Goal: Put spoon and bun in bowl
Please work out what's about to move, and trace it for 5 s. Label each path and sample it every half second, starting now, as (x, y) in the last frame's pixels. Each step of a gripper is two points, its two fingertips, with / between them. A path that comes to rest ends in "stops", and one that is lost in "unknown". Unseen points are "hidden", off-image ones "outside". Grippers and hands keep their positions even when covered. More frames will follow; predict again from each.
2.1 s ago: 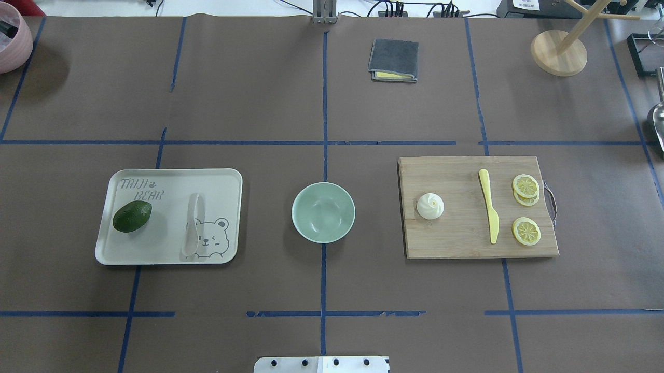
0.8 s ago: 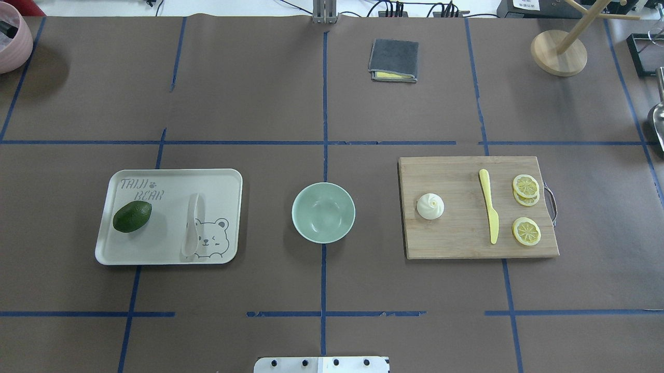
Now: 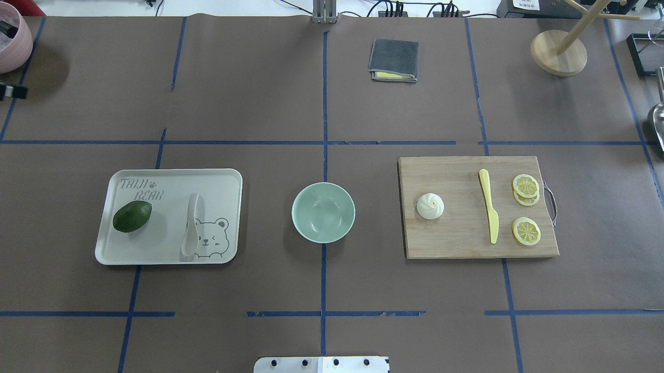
white ceramic spoon: (192, 226) (192, 226) (192, 226) (192, 226) (192, 226) (192, 226) (192, 226) (192, 226) (203, 220) (233, 211) (266, 209)
robot's left gripper: outside/(24, 93) (105, 131)/(140, 143) (155, 178)/(193, 182) (187, 199)/(217, 198) (185, 202)/(212, 201) (182, 204)/(209, 203) (185, 207)/(210, 206) (195, 209)/(202, 209) (201, 204)/(208, 204) (232, 189)/(239, 186) (278, 185)/(284, 181)

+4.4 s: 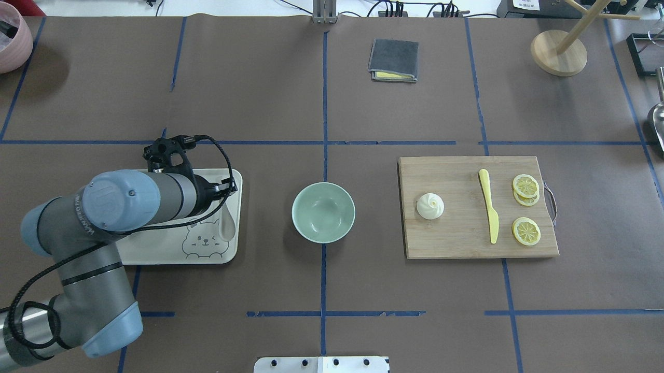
white ceramic spoon: (226, 211) (258, 209) (290, 208) (314, 206) stops
robot's left gripper: (222, 194)/(229, 191) (271, 182)/(277, 177) (295, 196)/(302, 191) (290, 201)/(314, 187) (237, 167)/(279, 164) (119, 83)/(159, 103) outside outside outside stops
robot's right gripper: outside outside outside outside outside (643, 98)/outside (575, 112)/(612, 101) (501, 136)/(541, 129) (440, 185)/(479, 178) (411, 207)/(445, 200) (418, 209)/(434, 206)

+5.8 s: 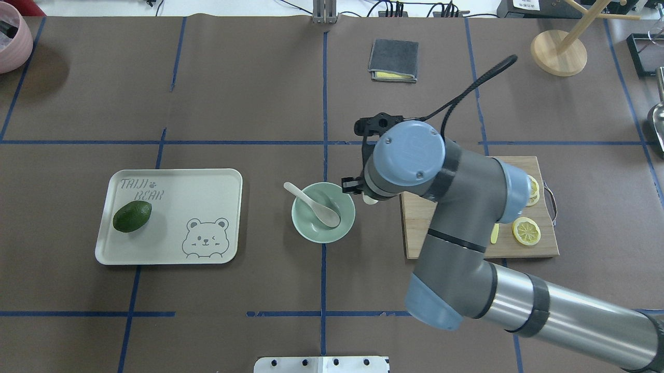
white steamed bun: (372, 192) (353, 201) (334, 211) (332, 212) (335, 212) stops
robot's right gripper: (367, 192)/(373, 191) (322, 201)/(327, 201) (307, 207)/(336, 205) (299, 204)/(341, 201) (309, 183)/(351, 180) (402, 114)/(443, 106) (551, 75)/(589, 61) outside outside outside outside

